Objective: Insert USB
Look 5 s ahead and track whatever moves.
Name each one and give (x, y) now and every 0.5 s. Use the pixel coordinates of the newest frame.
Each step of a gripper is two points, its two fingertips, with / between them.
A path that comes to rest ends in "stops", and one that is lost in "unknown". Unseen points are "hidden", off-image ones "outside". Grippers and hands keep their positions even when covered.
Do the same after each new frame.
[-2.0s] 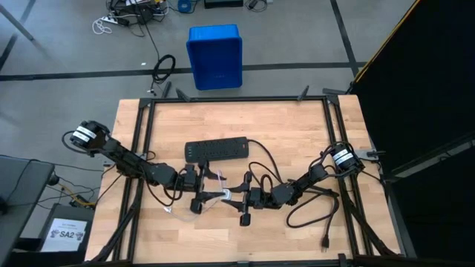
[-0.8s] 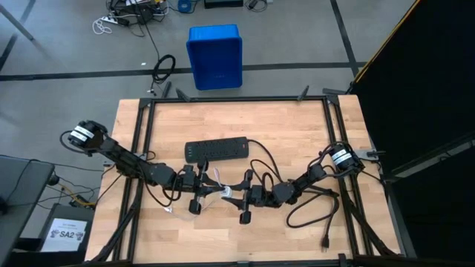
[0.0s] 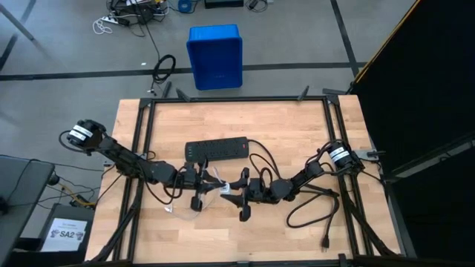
white USB charger with cable: (225, 188) (224, 188) (224, 189) (224, 187) (224, 178) (223, 175) (221, 181) (216, 186) (217, 193) stops
robot's left gripper: (226, 187)/(226, 187) (226, 188)/(226, 188) (225, 190)/(225, 190) (225, 189)/(225, 190) (223, 180)/(222, 193) (216, 178)/(216, 191) (215, 168)/(217, 180) (217, 169)/(218, 182) (218, 180)/(216, 193) (217, 188)/(212, 202) (219, 187)/(214, 202)
robot's right gripper: (220, 188)/(220, 182) (219, 186)/(220, 181) (219, 187)/(220, 181) (218, 187)/(219, 182) (218, 182)/(220, 176) (219, 180)/(220, 175) (216, 181)/(217, 175) (211, 185)/(210, 180) (217, 199)/(214, 194) (219, 203)/(216, 198) (216, 200)/(213, 195)

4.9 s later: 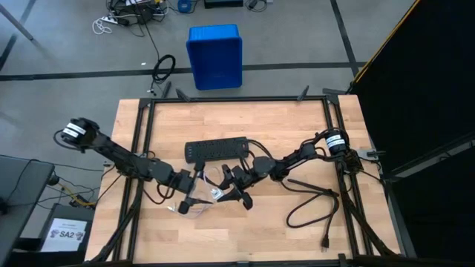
white USB charger with cable: (217, 194) (215, 196) (216, 198) (211, 191) (204, 172) (205, 150) (209, 147) (210, 149) (205, 152) (200, 155) (201, 155)
black power strip: (217, 150) (217, 150) (217, 150) (217, 150) (217, 150) (217, 150) (217, 150) (218, 150) (211, 157) stops
robot's left gripper: (218, 187)/(213, 202) (222, 192)/(217, 204) (221, 195)/(218, 203) (215, 192)/(212, 199) (209, 168)/(208, 174) (206, 143)/(209, 149) (210, 144)/(214, 149) (211, 146)/(215, 150) (205, 149)/(210, 153) (199, 154)/(203, 156) (200, 152)/(206, 155)
robot's right gripper: (217, 200)/(214, 195) (216, 203)/(213, 198) (216, 203)/(213, 198) (219, 201)/(212, 189) (218, 185)/(215, 175) (218, 175)/(218, 165) (237, 142)/(241, 134) (247, 138)/(250, 132) (244, 154)/(247, 148) stops

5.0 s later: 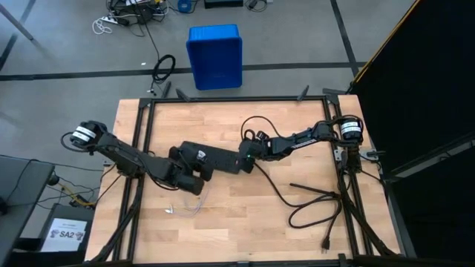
white USB charger with cable: (201, 155) (202, 157) (202, 157) (203, 156) (203, 156) (204, 154) (202, 157) (201, 159) (202, 158) (202, 166) (196, 176)
black power strip: (211, 157) (211, 157) (211, 157) (211, 157) (210, 157) (209, 158) (210, 159) (210, 161) (211, 160) (210, 167) (205, 176)
robot's left gripper: (200, 151)/(205, 154) (200, 154)/(206, 156) (200, 154)/(206, 156) (200, 154)/(206, 156) (199, 155)/(205, 157) (200, 153)/(206, 156) (198, 158)/(203, 160) (199, 158)/(204, 160) (201, 156)/(206, 159) (198, 161)/(209, 167) (197, 172)/(207, 181)

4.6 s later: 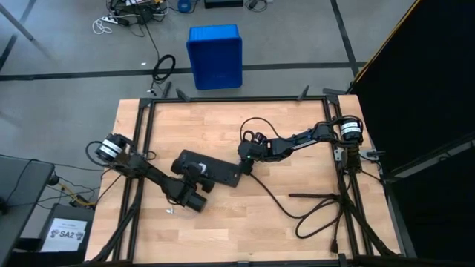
white USB charger with cable: (202, 168) (195, 178) (188, 188) (186, 191) (187, 190) (191, 185) (198, 176) stops
black power strip: (210, 168) (204, 177) (198, 186) (195, 189) (196, 187) (198, 181) (202, 171) stops
robot's left gripper: (196, 162)/(208, 169) (199, 178)/(208, 189) (198, 186)/(205, 199) (192, 182)/(194, 186) (197, 190)/(199, 195) (199, 192)/(200, 197) (199, 192)/(200, 197) (192, 185)/(195, 191) (195, 190)/(197, 196) (196, 200)/(196, 202) (187, 184)/(188, 187)
robot's right gripper: (242, 156)/(245, 150) (241, 154)/(244, 149) (236, 155)/(238, 149) (229, 151)/(231, 145) (218, 186)/(217, 182) (225, 173)/(225, 173) (227, 154)/(228, 154) (218, 173)/(218, 172) (217, 176)/(217, 175) (216, 181)/(215, 172) (215, 180)/(214, 169)

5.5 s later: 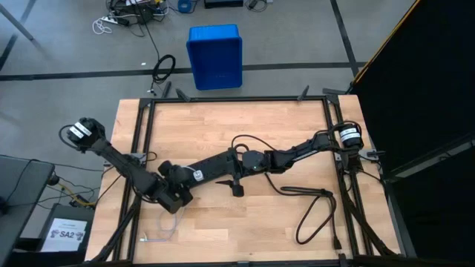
white USB charger with cable: (198, 176) (202, 176) (212, 173) (213, 171) (213, 171) (211, 171) (210, 171) (210, 171) (212, 172) (206, 163) (211, 159)
black power strip: (202, 171) (205, 171) (214, 169) stops
robot's left gripper: (186, 175)/(191, 183) (191, 177)/(195, 186) (201, 173)/(204, 183) stops
robot's right gripper: (215, 182)/(214, 170) (216, 181)/(214, 169) (218, 181)/(216, 169) (214, 182)/(211, 170) (212, 177)/(211, 172) (209, 176)/(208, 171) (209, 175)/(208, 170) (208, 174)/(208, 169) (209, 176)/(209, 171) (203, 165)/(203, 159) (213, 163)/(213, 158)

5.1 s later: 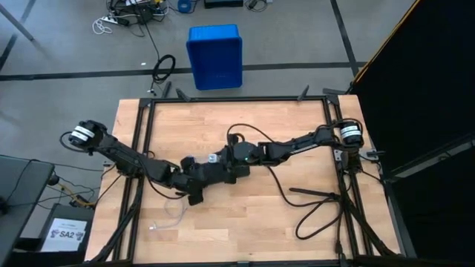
white USB charger with cable: (213, 158) (214, 158) (215, 168) (215, 183) (213, 182) (212, 181) (212, 180) (212, 179) (212, 178) (213, 177) (217, 175)
robot's left gripper: (205, 175)/(207, 186) (214, 193)/(212, 206) (209, 195)/(207, 210) (195, 176)/(197, 189) (201, 176)/(202, 188) (210, 175)/(212, 187) (211, 175)/(212, 183) (212, 179)/(212, 180) stops
robot's right gripper: (213, 162)/(214, 157) (215, 162)/(216, 156) (216, 172)/(216, 167) (212, 191)/(211, 185) (210, 185)/(209, 179) (211, 185)/(210, 179) (211, 185)/(210, 179) (211, 184)/(210, 178) (212, 181)/(211, 175) (213, 180)/(213, 174) (222, 175)/(223, 170)

